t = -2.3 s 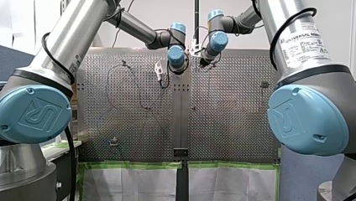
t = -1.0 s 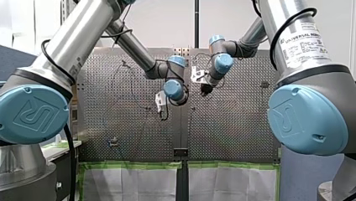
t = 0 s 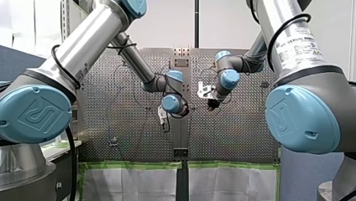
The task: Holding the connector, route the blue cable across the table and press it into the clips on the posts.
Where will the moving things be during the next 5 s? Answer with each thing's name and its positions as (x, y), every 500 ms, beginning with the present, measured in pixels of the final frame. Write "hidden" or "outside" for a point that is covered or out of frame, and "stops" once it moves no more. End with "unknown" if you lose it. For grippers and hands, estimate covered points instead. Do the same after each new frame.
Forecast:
robot's left gripper: (186, 109) (187, 109) (185, 105) (181, 105) (183, 104) (190, 103) (203, 102) (205, 108) (208, 105) (208, 102) (209, 107)
robot's right gripper: (210, 106) (212, 108) (216, 107) (218, 106) (222, 105) (226, 106) (228, 106) (231, 106) (228, 104) (225, 100) (224, 99)

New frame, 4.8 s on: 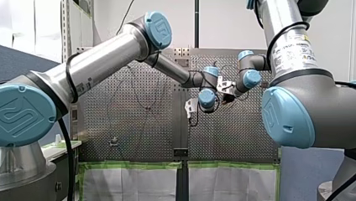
blue cable: (156, 97) (157, 96) (157, 96) (158, 94) (160, 91) stops
robot's left gripper: (210, 107) (211, 107) (209, 104) (208, 87) (206, 73) (207, 64) (208, 68) (204, 66) (204, 72) (206, 73) (207, 76)
robot's right gripper: (224, 100) (224, 99) (224, 97) (224, 81) (225, 68) (226, 61) (227, 60) (228, 61) (229, 60) stops

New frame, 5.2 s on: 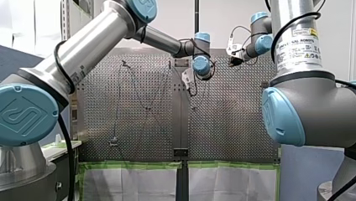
robot's left gripper: (207, 74) (209, 65) (206, 53) (201, 39) (195, 27) (195, 42) (200, 71) (196, 97) (177, 106) (165, 112) (157, 119)

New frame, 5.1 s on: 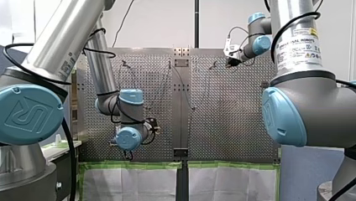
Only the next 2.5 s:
robot's left gripper: (155, 122) (149, 127) stops

